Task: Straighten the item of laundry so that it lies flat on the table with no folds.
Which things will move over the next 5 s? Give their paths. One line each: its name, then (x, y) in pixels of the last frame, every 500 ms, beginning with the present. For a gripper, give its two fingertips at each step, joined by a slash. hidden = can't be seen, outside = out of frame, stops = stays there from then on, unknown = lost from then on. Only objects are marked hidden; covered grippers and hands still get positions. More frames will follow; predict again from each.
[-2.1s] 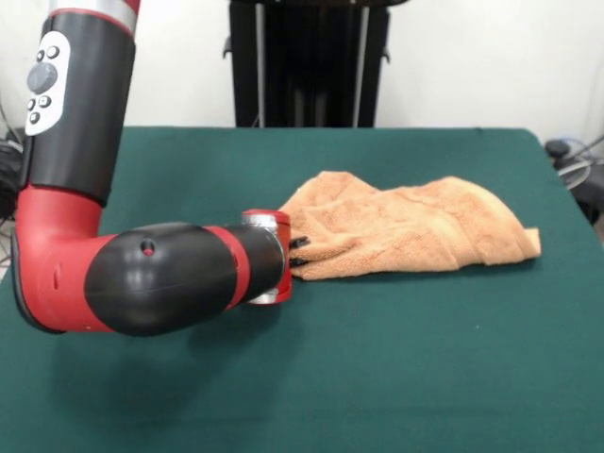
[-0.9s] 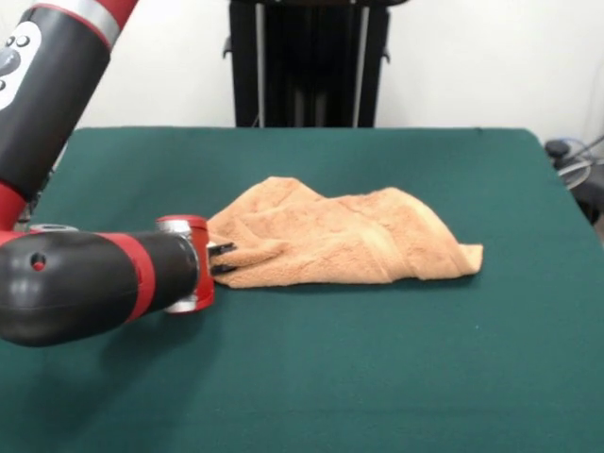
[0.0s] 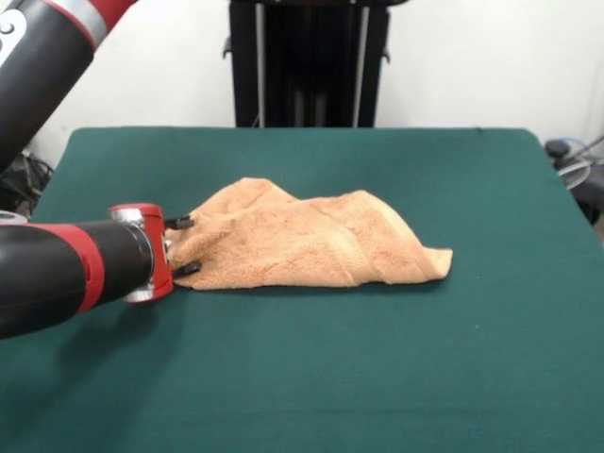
orange towel: (306, 241) (306, 241) (307, 241) (314, 257) (311, 272) stops
gripper: (191, 225)/(197, 258) (189, 226)/(196, 258) (193, 228)/(200, 260) (226, 266)/(232, 301) (273, 280)/(276, 318) (258, 144)/(263, 182) (270, 71)/(278, 110) (290, 165)/(292, 196) (350, 166)/(350, 190) (443, 88)/(444, 113) (462, 73)/(458, 92)

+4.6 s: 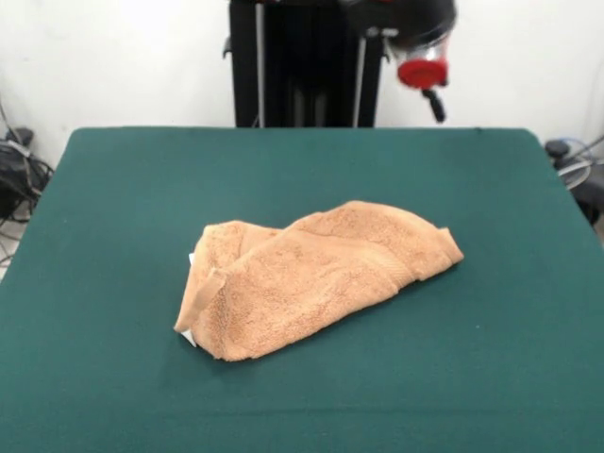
gripper: (448, 82)/(448, 107) (463, 73)/(459, 91) (498, 59)/(500, 70) (520, 43)/(527, 51) (494, 65)/(500, 69) (455, 82)/(460, 84) (436, 110)/(442, 109) (429, 137)/(434, 135) (423, 157)/(428, 154) stops

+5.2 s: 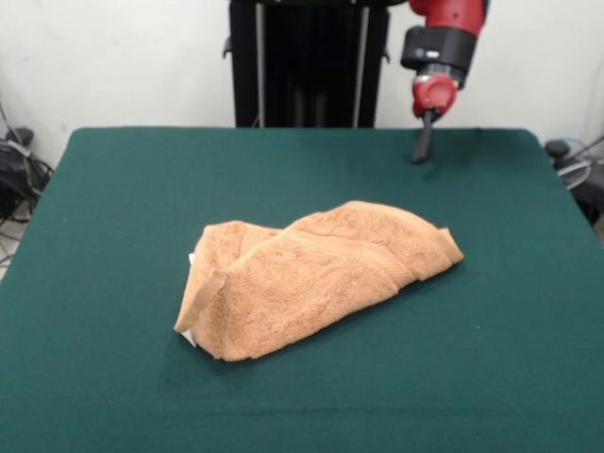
gripper: (419, 161)/(423, 158) (418, 163)/(422, 160) (418, 163)/(421, 160) (417, 164)/(418, 163) (417, 164)/(417, 165) (417, 165)/(416, 167) (416, 165)/(415, 168) (418, 165)/(418, 169) (445, 168)/(448, 171) (463, 164)/(468, 165) (465, 169)/(471, 169)

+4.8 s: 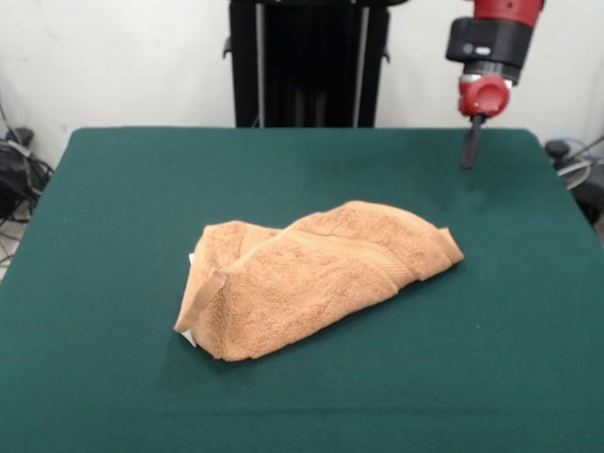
gripper: (466, 166)/(471, 167) (458, 177)/(464, 177) (451, 189)/(459, 187) (447, 193)/(456, 189) (427, 204)/(433, 202) (419, 217)/(423, 216) (417, 220)/(422, 218) (414, 223)/(420, 221) (408, 231)/(414, 230) stops

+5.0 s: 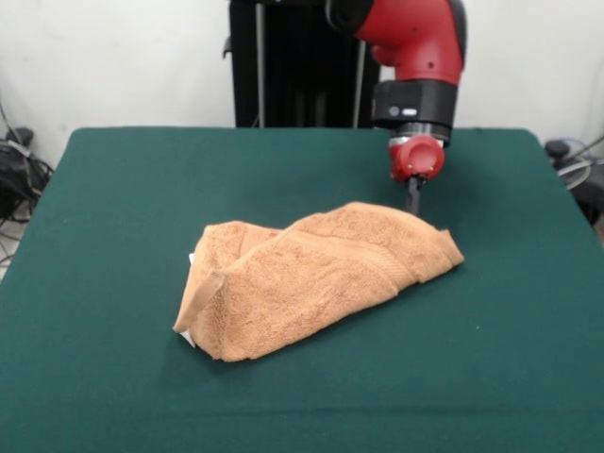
gripper: (407, 233)/(413, 232) (405, 234)/(411, 234) (403, 228)/(409, 230) (401, 220)/(406, 222) (387, 218)/(391, 220) (377, 220)/(381, 223) (376, 222)/(380, 225) (377, 222)/(381, 225) (386, 221)/(391, 224) (391, 221)/(396, 224) (384, 222)/(389, 225)

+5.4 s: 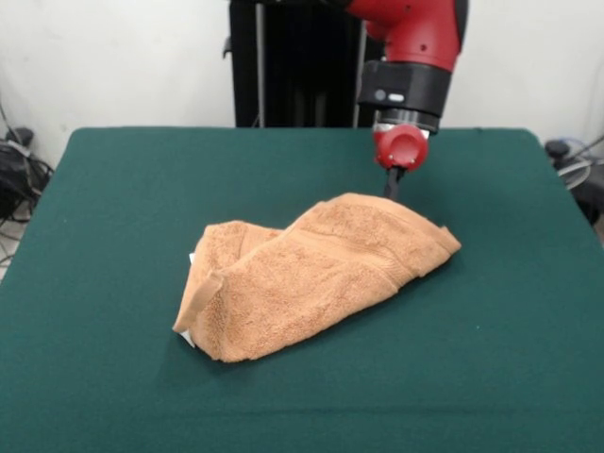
gripper: (384, 222)/(389, 224) (385, 222)/(389, 224) (383, 225)/(388, 228) (367, 247)/(371, 251) (368, 258)/(372, 261) (371, 256)/(377, 260) (378, 249)/(385, 251) (368, 250)/(377, 250) (366, 251)/(376, 250) (353, 249)/(364, 250) (351, 252)/(369, 255)

